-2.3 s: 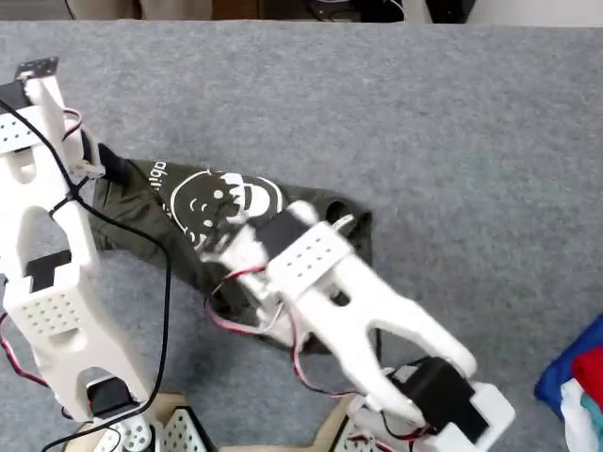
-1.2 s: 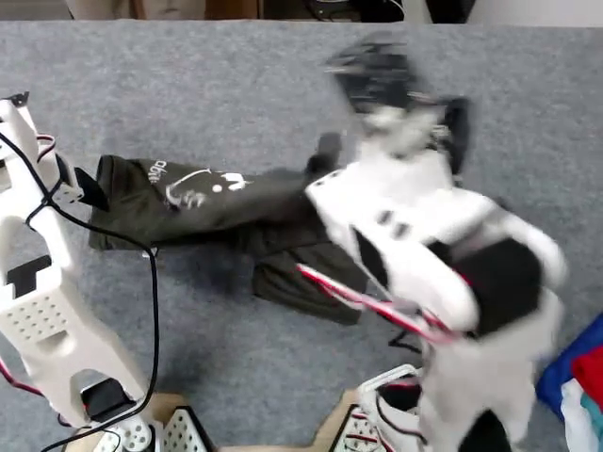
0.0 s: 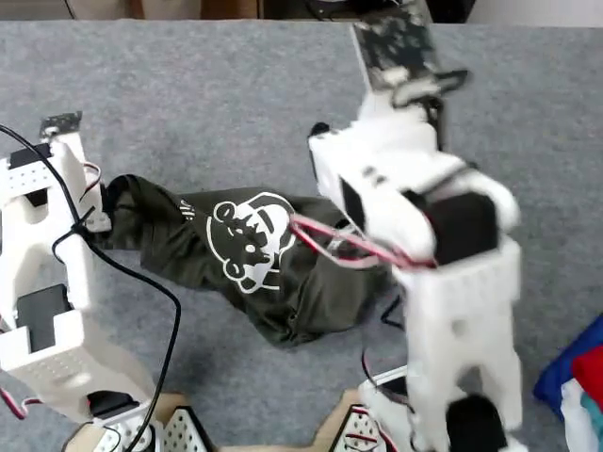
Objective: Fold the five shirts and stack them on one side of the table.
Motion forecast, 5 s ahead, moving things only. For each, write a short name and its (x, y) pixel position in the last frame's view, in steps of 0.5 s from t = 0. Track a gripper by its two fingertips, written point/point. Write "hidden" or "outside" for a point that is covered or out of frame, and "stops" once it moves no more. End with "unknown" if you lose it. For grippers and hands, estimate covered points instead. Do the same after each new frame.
dark green printed shirt: (264, 252) (264, 252) (268, 241) (274, 223) (280, 205) (283, 201) (283, 206) (283, 211) (278, 216) (270, 222) (263, 228)
left gripper: (106, 213)/(113, 209) (103, 254)/(140, 240) (97, 264)/(138, 249) (90, 254)/(118, 243) (82, 243)/(97, 238) (99, 246)/(109, 242) (132, 257)/(142, 254) (166, 269)/(175, 266) (162, 261)/(180, 256) (135, 240)/(165, 231) (107, 219)/(151, 206)
right gripper: (319, 127)/(429, 104) (316, 176)/(384, 166) (322, 175)/(364, 171) (334, 141)/(363, 137) (346, 106)/(361, 104) (355, 101)/(364, 99) (363, 114)/(372, 113) (370, 128)/(380, 127) (372, 131)/(382, 130) (369, 127)/(380, 125) (366, 123)/(379, 121)

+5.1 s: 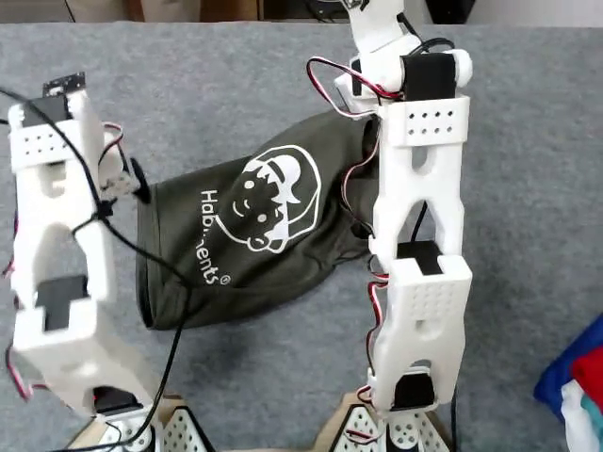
dark green printed shirt: (261, 229) (262, 234) (264, 244) (262, 243) (253, 246) (245, 254) (242, 268) (236, 291) (246, 282) (257, 272) (261, 268)
left gripper: (102, 215)/(148, 202) (151, 240)/(200, 235) (160, 269)/(191, 264) (158, 290)/(168, 288) (152, 250)/(160, 248) (143, 224)/(151, 222) (143, 232)/(151, 230) stops
right gripper: (366, 122)/(379, 120) (325, 162)/(363, 153) (327, 226)/(356, 215) (336, 301)/(363, 281) (335, 256)/(365, 238) (303, 184)/(344, 168) (294, 231)/(311, 223) (318, 287)/(328, 282) (326, 219)/(345, 213) (333, 150)/(362, 143) (318, 146)/(352, 138)

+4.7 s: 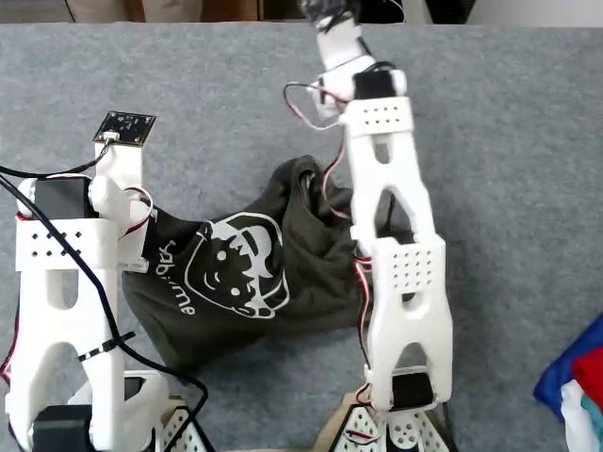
dark green printed shirt: (261, 268) (261, 268) (261, 269) (261, 251) (261, 265) (260, 285) (268, 296) (276, 298) stops
left gripper: (143, 232)/(151, 230) (143, 232)/(151, 230) (143, 232)/(151, 230) (143, 232)/(151, 230) (144, 239)/(152, 237) (146, 254)/(153, 253) (149, 284)/(156, 284) stops
right gripper: (335, 122)/(369, 115) (307, 162)/(341, 153) (304, 186)/(314, 183) (347, 137)/(356, 136) (363, 177)/(373, 175) (374, 242)/(383, 239) (376, 298)/(391, 288) (380, 257)/(420, 237) (384, 226)/(424, 222) (383, 238)/(419, 237) (381, 250)/(415, 251)

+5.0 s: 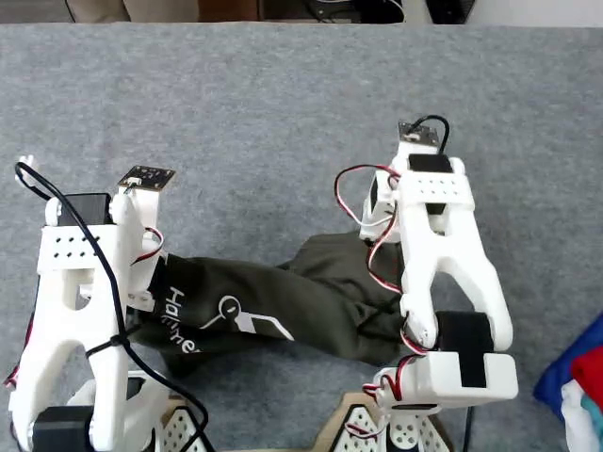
left gripper: (149, 284)/(156, 284) (149, 284)/(156, 284) (149, 284)/(156, 284) (149, 284)/(156, 284) (149, 284)/(156, 284) (149, 284)/(156, 284) (149, 284)/(156, 284) (147, 285)/(159, 286) (141, 286)/(171, 294) stops
right gripper: (381, 250)/(415, 251) (380, 250)/(413, 251) (379, 250)/(411, 251) (337, 250)/(372, 245) (356, 239)/(390, 235) (369, 236)/(402, 236) (371, 236)/(403, 237) (372, 236)/(404, 237) (369, 239)/(401, 240) (369, 251)/(398, 250) (370, 252)/(393, 251)

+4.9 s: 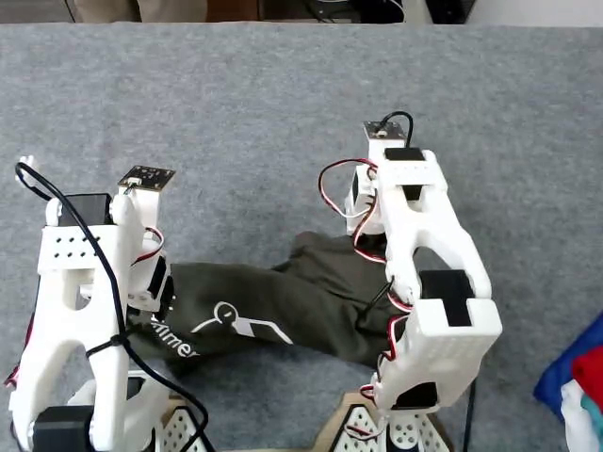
dark green printed shirt: (273, 304) (273, 304) (273, 304) (283, 284) (287, 273) (286, 273) (282, 272) (278, 268) (275, 251) (275, 214) (275, 177)
left gripper: (141, 286)/(171, 294) (141, 286)/(171, 294) (141, 286)/(171, 294) (141, 286)/(171, 294) (126, 280)/(164, 280) (110, 270)/(158, 258) (111, 270)/(150, 254) (110, 250)/(130, 241) (110, 220)/(118, 216) (111, 178)/(120, 173) (112, 135)/(122, 130)
right gripper: (369, 251)/(396, 250) (371, 252)/(382, 251) (374, 251)/(383, 250) (392, 191)/(400, 191) (401, 163)/(409, 163) (397, 164)/(405, 163) (379, 166)/(387, 165) (379, 162)/(387, 161) (383, 138)/(392, 137) (392, 85)/(402, 84) (401, 32)/(413, 32)

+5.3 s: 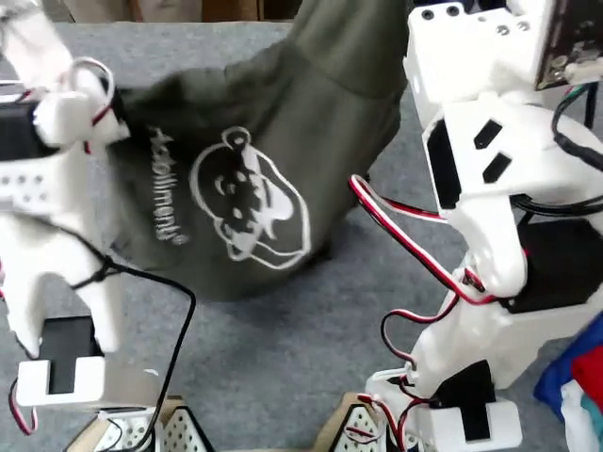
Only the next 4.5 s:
dark green printed shirt: (275, 155) (290, 182) (279, 222) (274, 232) (272, 232) (269, 231) (266, 224) (278, 175) (290, 142) (277, 170)
left gripper: (113, 109)/(122, 105) (116, 215)/(151, 206) (121, 222)/(171, 210) (160, 203)/(211, 185) (185, 189)/(224, 173) (194, 179)/(216, 170) (199, 154)/(207, 151) (181, 82)/(191, 78) (90, 29)/(101, 26) (14, 78)/(16, 74)
right gripper: (407, 0)/(419, 0) (391, 4)/(402, 1) (343, 85)/(354, 81) (318, 123)/(328, 118) (310, 131)/(319, 126) (308, 129)/(318, 124) (310, 120)/(320, 115) (396, 41)/(408, 37) (496, 5)/(516, 4) (539, 0)/(563, 0)

